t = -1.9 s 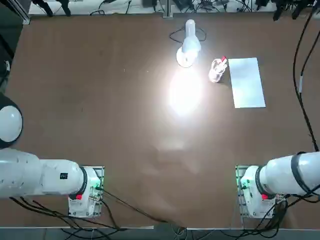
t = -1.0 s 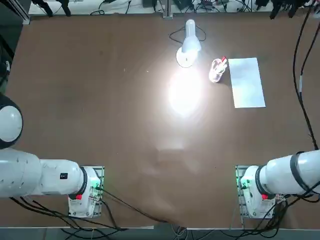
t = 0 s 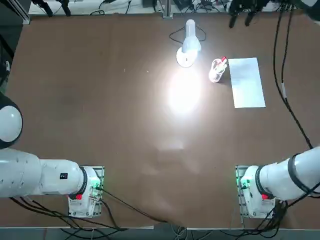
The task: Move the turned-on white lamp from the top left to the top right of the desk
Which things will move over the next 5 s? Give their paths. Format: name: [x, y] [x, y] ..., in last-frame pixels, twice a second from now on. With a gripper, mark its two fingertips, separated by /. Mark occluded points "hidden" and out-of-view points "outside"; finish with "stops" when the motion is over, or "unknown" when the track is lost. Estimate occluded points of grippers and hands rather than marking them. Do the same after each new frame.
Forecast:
white desk lamp: [189, 45] [189, 45] [189, 45] [189, 45] [189, 45] [189, 45] [189, 44] [192, 36] [208, 20] [242, 11] [283, 11]
right gripper: [231, 28]/[247, 25] [202, 31]/[218, 29] [188, 35]/[203, 34] [185, 34]/[200, 33] [184, 33]/[199, 33] [185, 33]/[197, 32] [187, 31]/[196, 31] [192, 18]/[201, 17] [196, 6]/[206, 6] outside outside

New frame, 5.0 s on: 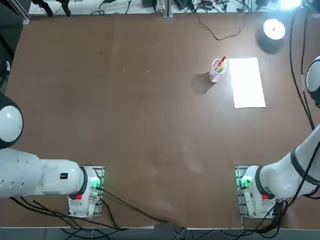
white desk lamp: [283, 11] [288, 25] [290, 31] [283, 30] [275, 34] [274, 31] [273, 29] [273, 28] [273, 27] [274, 28] [275, 31]
right gripper: outside [298, 3]/[307, 6] [297, 3]/[306, 6] [290, 2]/[299, 5] [281, 6]/[290, 9] [279, 4]/[288, 7] [278, 3]/[287, 6] [278, 2]/[287, 5] [281, 3]/[289, 7] [283, 6]/[291, 11] [284, 9]/[292, 14]

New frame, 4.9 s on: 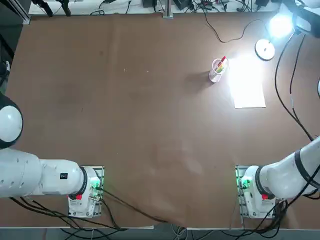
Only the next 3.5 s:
right gripper: [284, 9]/[293, 14] [284, 11]/[292, 16] [283, 13]/[292, 18] [281, 14]/[292, 20] [280, 11]/[295, 17] [282, 6]/[298, 11] [288, 8]/[306, 10] [283, 14]/[302, 14]

